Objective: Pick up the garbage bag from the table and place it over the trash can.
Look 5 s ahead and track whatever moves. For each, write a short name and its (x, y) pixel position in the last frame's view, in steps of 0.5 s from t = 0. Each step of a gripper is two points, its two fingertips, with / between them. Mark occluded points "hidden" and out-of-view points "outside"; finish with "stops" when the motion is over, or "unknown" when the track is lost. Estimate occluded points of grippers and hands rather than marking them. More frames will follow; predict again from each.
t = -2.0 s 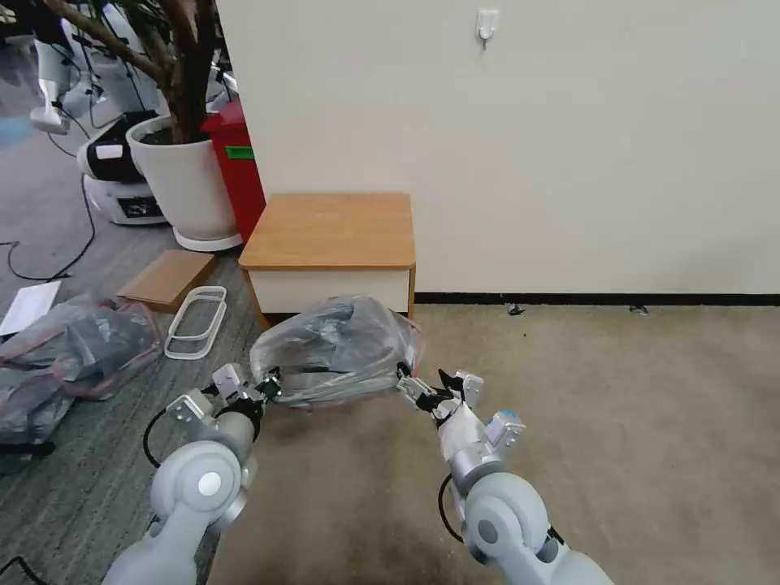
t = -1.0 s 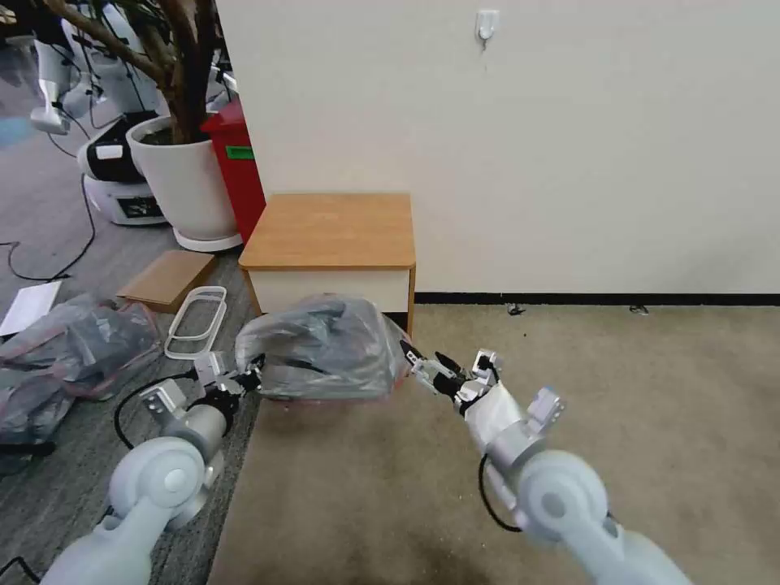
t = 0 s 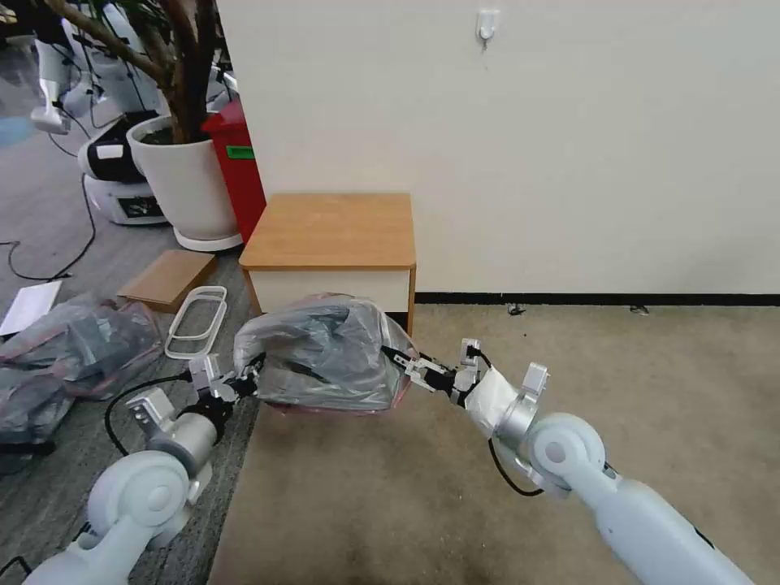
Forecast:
translucent gray garbage bag: (324, 353) (324, 353) (326, 354) (328, 356) (332, 364) (335, 371) (336, 377) (337, 383) (336, 382) (332, 377) (329, 372)
white trash can: (328, 362) (328, 362) (329, 362) (331, 363) (334, 367) (336, 373) (336, 378) (337, 384) (336, 383) (332, 378) (329, 373)
robot's left gripper: (263, 356)/(264, 356) (260, 357)/(261, 356) (261, 360)/(262, 360) (269, 362)/(270, 362) (275, 368)/(276, 367) (285, 376)/(286, 376) (290, 382)/(292, 382) (285, 391)/(287, 390) (280, 387)/(281, 387) (275, 377)/(276, 376) (271, 370)/(273, 370)
robot's right gripper: (405, 351)/(385, 349) (397, 346)/(390, 346) (397, 343)/(394, 343) (404, 345)/(403, 346) (408, 353)/(406, 353) (413, 364)/(411, 365) (405, 368)/(403, 369) (420, 369)/(408, 371) (456, 364)/(421, 372) (495, 322)/(453, 343) (429, 327)/(416, 347)

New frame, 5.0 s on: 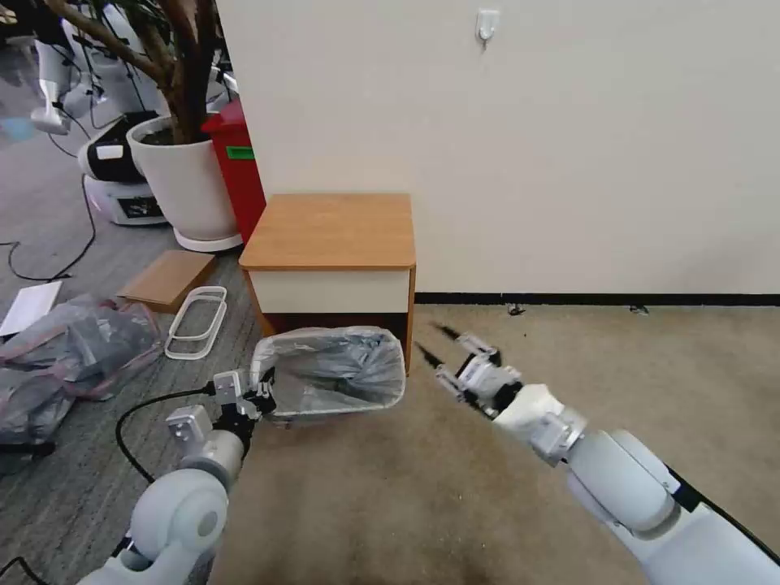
translucent gray garbage bag: (329, 372) (332, 376) (335, 381) (344, 388) (353, 393) (357, 396) (361, 398) stops
white trash can: (329, 373) (333, 379) (336, 384) (346, 391) (354, 396) (357, 398) (361, 401) stops
robot's left gripper: (271, 370)/(273, 370) (263, 364)/(265, 364) (271, 368)/(272, 368) (287, 376)/(288, 376) (294, 379)/(296, 379) (298, 380)/(299, 380) stops
robot's right gripper: (429, 327)/(416, 347) (352, 379)/(351, 380) (342, 386)/(342, 386) (346, 391)/(346, 391) (353, 394)/(353, 394) (361, 397)/(361, 397) (364, 397)/(364, 398) (361, 399)/(361, 399) (367, 404)/(367, 404) (366, 392)/(366, 392) (344, 397)/(344, 397)

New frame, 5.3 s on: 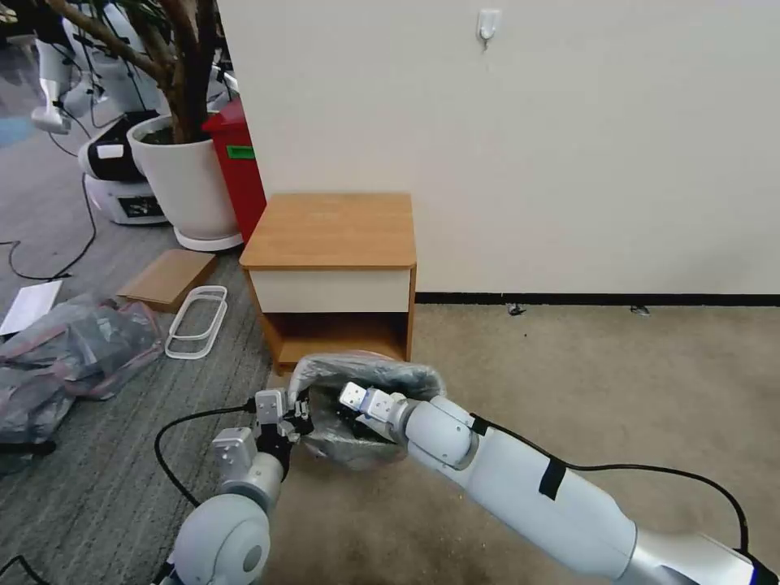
translucent gray garbage bag: (364, 406) (364, 409) (358, 405) (355, 405) (351, 405) (346, 405) (384, 408) (401, 415) (417, 423) (428, 410) (428, 406)
white trash can: (364, 408) (364, 411) (358, 407) (355, 407) (351, 407) (346, 407) (384, 411) (401, 418) (417, 425) (428, 416) (428, 413)
robot's left gripper: (306, 387)/(307, 386) (306, 388)/(307, 388) (299, 389)/(300, 389) (296, 389)/(297, 388) (293, 395)/(294, 395) (290, 394)/(291, 394) (318, 406)/(319, 405) (360, 416)/(361, 416) (352, 419)/(362, 416) (341, 405)/(374, 396) (319, 368)/(363, 360)
robot's right gripper: (342, 400)/(341, 401) (331, 402)/(331, 403) (335, 402)/(335, 402) (336, 400)/(336, 401) (334, 395)/(334, 395) (337, 382)/(336, 382) (463, 263)/(463, 263) (599, 282)/(572, 285) (604, 286)/(558, 291) (599, 290)/(553, 294) (627, 294)/(567, 297)

